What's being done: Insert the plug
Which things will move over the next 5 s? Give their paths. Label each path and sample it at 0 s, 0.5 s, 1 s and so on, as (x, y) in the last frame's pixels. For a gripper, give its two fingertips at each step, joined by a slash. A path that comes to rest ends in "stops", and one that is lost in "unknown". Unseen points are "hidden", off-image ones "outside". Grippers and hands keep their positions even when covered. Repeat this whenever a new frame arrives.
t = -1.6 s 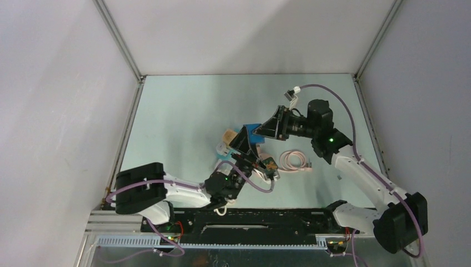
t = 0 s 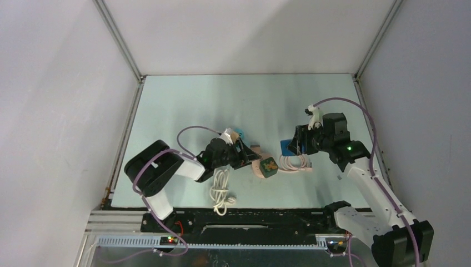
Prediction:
blue cube adapter: (290, 148) (293, 156) (289, 165) (291, 167) (293, 153) (293, 147) (298, 144) (305, 142) (311, 141) (318, 141) (321, 140)
dark green cube adapter: (269, 167) (269, 167) (269, 166) (266, 171) (266, 171) (267, 171) (269, 169) (274, 168) (281, 165) (289, 162) hidden
round pink power socket: (263, 164) (264, 164) (266, 164) (266, 167) (266, 167) (267, 167) (269, 166) (275, 165) (284, 163) (293, 162) (294, 164)
coiled pink cable: (294, 162) (295, 162) (294, 164) (295, 176) (295, 176) (295, 176) (296, 177) (299, 179) (304, 183) (309, 186) (309, 187)
robot's left gripper: (252, 161)/(260, 156) (254, 159)/(262, 155) (259, 154)/(269, 151) (269, 150)/(280, 149) (246, 129)/(259, 133) (242, 169)/(250, 169) (256, 161)/(259, 161) (271, 153)/(273, 153) (290, 145)/(294, 146) (276, 132)/(290, 144) (282, 153)/(296, 169)
robot's right gripper: (288, 147)/(299, 144) (288, 153)/(300, 153) (283, 161)/(294, 161) (291, 164)/(302, 165) (288, 147)/(299, 147) (288, 146)/(299, 146) (296, 140)/(307, 140) (302, 139)/(314, 141) (309, 139)/(321, 141) (316, 138)/(328, 141) (319, 138)/(332, 141)

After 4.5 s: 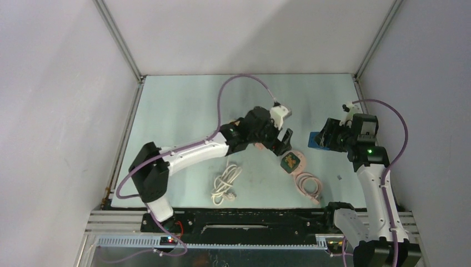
blue cube adapter: (319, 141) (321, 140) (320, 141) (311, 145) (298, 148) (288, 149) (278, 154) (273, 155) stops
dark green cube adapter: (290, 162) hidden hidden hidden hidden (258, 166) stops
round pink power socket: (294, 162) (294, 164) (289, 165) (278, 166) (267, 167) stops
coiled pink cable: (309, 187) (309, 187) (303, 188) (288, 190) (274, 193) stops
robot's left gripper: (277, 135)/(291, 148) (281, 153)/(295, 169) (285, 158)/(294, 168) (264, 159)/(271, 170) (252, 156)/(261, 174) (232, 136)/(247, 153) (214, 141)/(232, 154) (214, 146)/(231, 158) stops
robot's right gripper: (316, 138)/(328, 141) (319, 138)/(332, 141) (318, 138)/(330, 141) (310, 142)/(321, 145) (295, 146)/(305, 147) (285, 147)/(294, 147) (273, 151)/(283, 149) (269, 154)/(279, 149) stops

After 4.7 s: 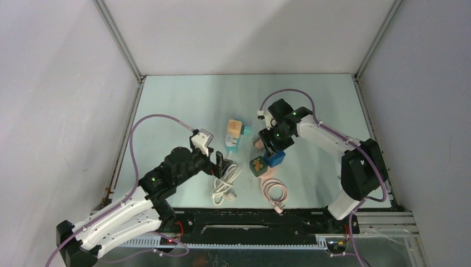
robot's left gripper: (214, 149)/(231, 160) (214, 150)/(232, 160) (214, 150)/(231, 160) (214, 150)/(231, 160) (214, 150)/(231, 160) (214, 150)/(231, 160) (214, 149)/(231, 159) (214, 148)/(231, 158) (216, 148)/(233, 158) (230, 154)/(243, 162) (241, 163)/(251, 169)
robot's right gripper: (269, 157)/(279, 151) (270, 156)/(280, 150) (269, 156)/(279, 150) (268, 156)/(278, 150) (267, 157)/(277, 150) (266, 160)/(275, 152) (266, 162)/(275, 154) (265, 160)/(275, 152) (263, 155)/(279, 144) (268, 146)/(283, 141) (272, 152)/(276, 151)

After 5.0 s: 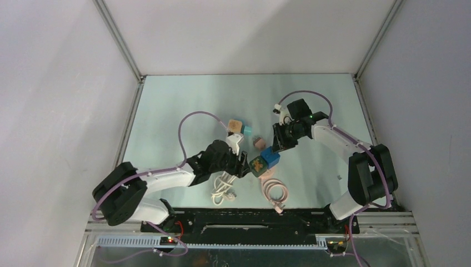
blue cube adapter: (270, 157) (270, 157) (270, 156) (270, 156) (270, 156) (270, 156) (270, 156) (270, 156) (271, 157) (283, 162) (294, 167)
dark green cube adapter: (258, 167) (258, 167) (258, 167) (258, 167) (258, 167) (258, 167) (258, 167) (258, 167) (259, 167) (271, 171) (280, 173)
round pink power socket: (266, 167) (266, 167) (266, 167) (266, 167) (266, 167) (266, 167) (266, 167) (266, 167) (266, 167) (277, 171) (286, 174)
coiled pink cable: (274, 193) (274, 193) (274, 193) (274, 193) (274, 193) (274, 193) (274, 193) (274, 193) (276, 194) (285, 199) (293, 203)
robot's left gripper: (241, 163)/(251, 169) (238, 161)/(251, 168) (217, 136)/(235, 142) (208, 138)/(226, 142) (209, 146)/(228, 151) (207, 139)/(227, 142) (216, 132)/(235, 135) (222, 140)/(238, 144) (247, 153)/(260, 158) (270, 166)/(282, 171) (264, 145)/(280, 148)
robot's right gripper: (272, 152)/(276, 151) (270, 151)/(277, 150) (277, 140)/(294, 136) (292, 138)/(311, 136) (289, 146)/(307, 145) (292, 146)/(309, 146) (289, 149)/(305, 149) (277, 157)/(292, 156) (277, 155)/(290, 157) (285, 151)/(299, 154) (289, 153)/(304, 156)

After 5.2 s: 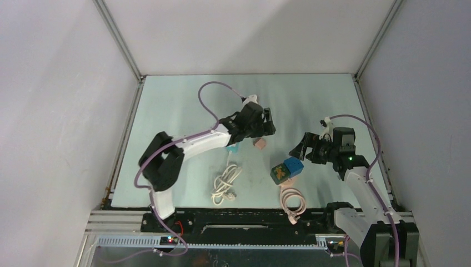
small pink plug: (260, 143) (262, 143) (264, 143) (262, 138) (260, 132) (257, 128) (255, 126) (252, 127) (270, 132) (291, 143) (294, 149)
robot's left gripper: (257, 132)/(274, 130) (253, 141)/(268, 135) (257, 142)/(266, 138) (259, 141)/(267, 138) (256, 124)/(262, 118) (251, 128)/(256, 121) (251, 126)/(255, 119) (249, 126)/(253, 119) (236, 127)/(248, 116) (218, 140)/(238, 140) (213, 147)/(233, 150)
robot's right gripper: (290, 153)/(305, 156) (292, 152)/(307, 155) (291, 152)/(306, 155) (289, 151)/(304, 154) (272, 141)/(285, 139) (260, 133)/(272, 130) (254, 128)/(262, 127) (254, 125)/(255, 125) (268, 130)/(272, 129) (292, 140)/(296, 140) (292, 152)/(297, 151)

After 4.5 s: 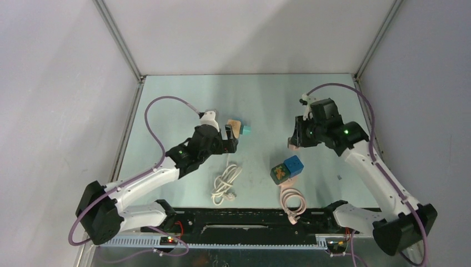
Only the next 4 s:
small pink plug: (293, 144) (294, 149) (296, 155) (297, 160) stops
robot's left gripper: (216, 141)/(236, 140) (214, 148)/(234, 151) (219, 149)/(238, 153) (217, 153)/(236, 157) (217, 155)/(235, 158) (212, 149)/(231, 151) (195, 143)/(215, 142) (160, 140)/(179, 132) (155, 139)/(176, 134)
robot's right gripper: (292, 141)/(297, 141) (292, 152)/(296, 151) (295, 159)/(300, 157) (295, 159)/(299, 157) (294, 159)/(298, 157) (293, 162)/(297, 160) (284, 149)/(305, 142) (309, 141)/(331, 140) (309, 135)/(330, 136)

